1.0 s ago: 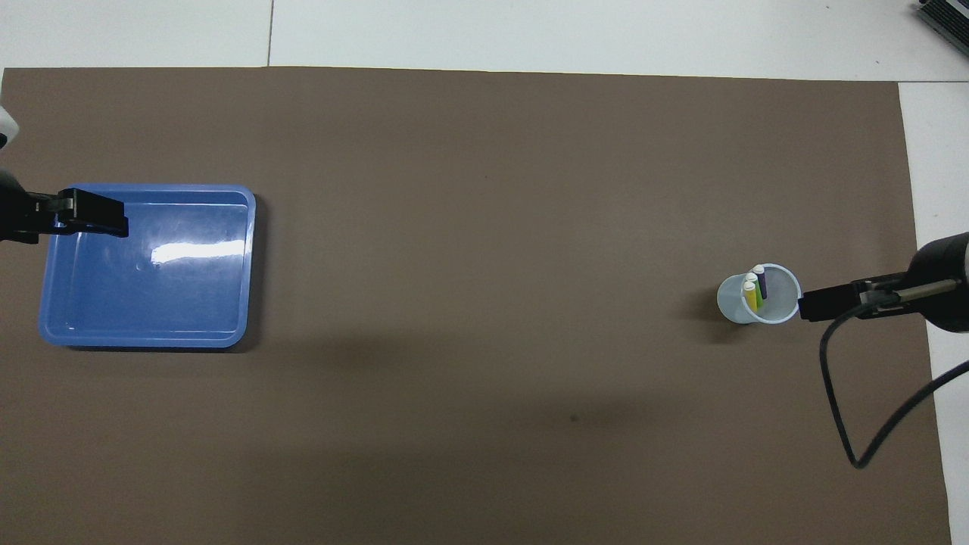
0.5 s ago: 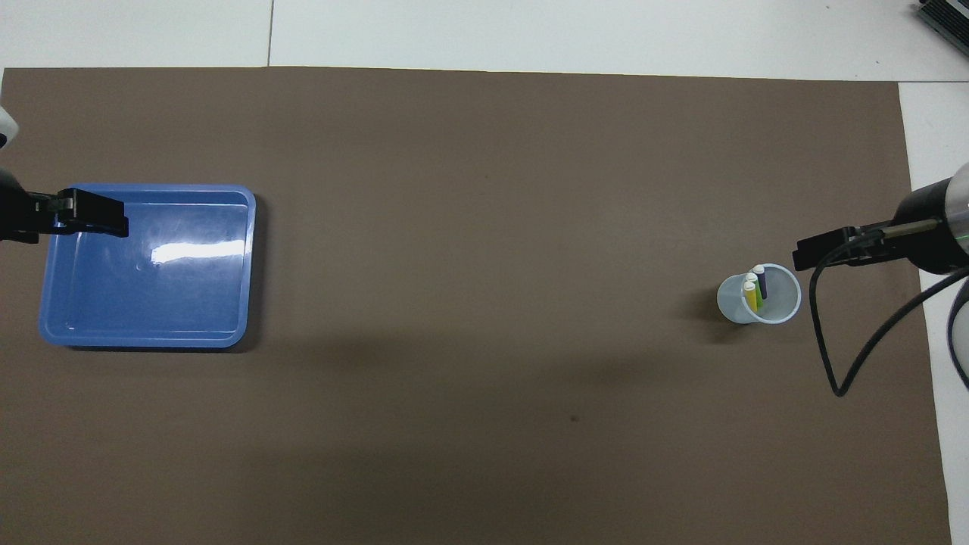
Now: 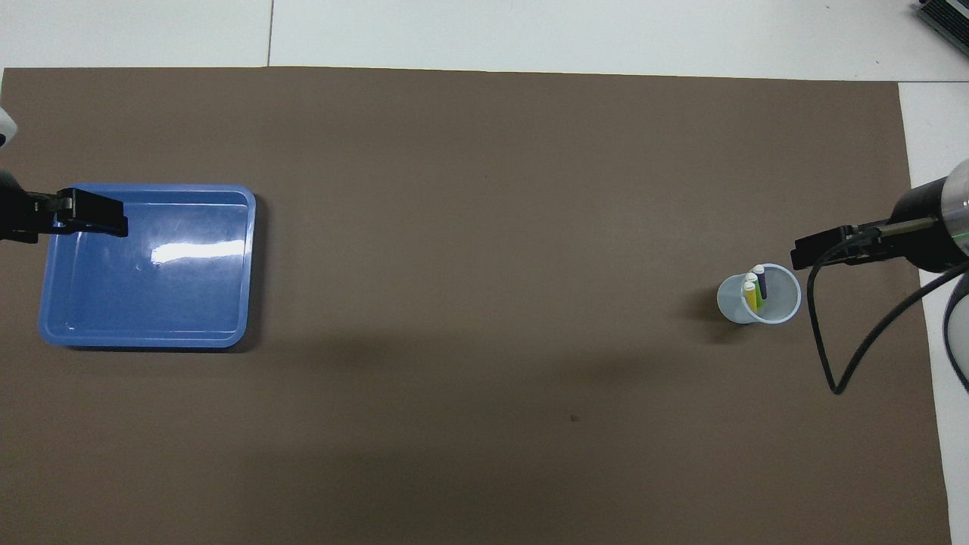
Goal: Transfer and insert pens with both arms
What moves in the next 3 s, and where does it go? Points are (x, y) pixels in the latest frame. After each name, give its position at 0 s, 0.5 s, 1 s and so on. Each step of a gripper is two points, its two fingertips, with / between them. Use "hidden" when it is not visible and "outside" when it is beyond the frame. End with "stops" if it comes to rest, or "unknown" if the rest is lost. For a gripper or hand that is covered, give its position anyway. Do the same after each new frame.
robot's right gripper: (878, 250)/(799, 258) (878, 248)/(800, 256) (883, 247)/(805, 254) (884, 246)/(805, 254) (897, 259)/(816, 267) (895, 259)/(814, 267) (883, 266)/(804, 274)

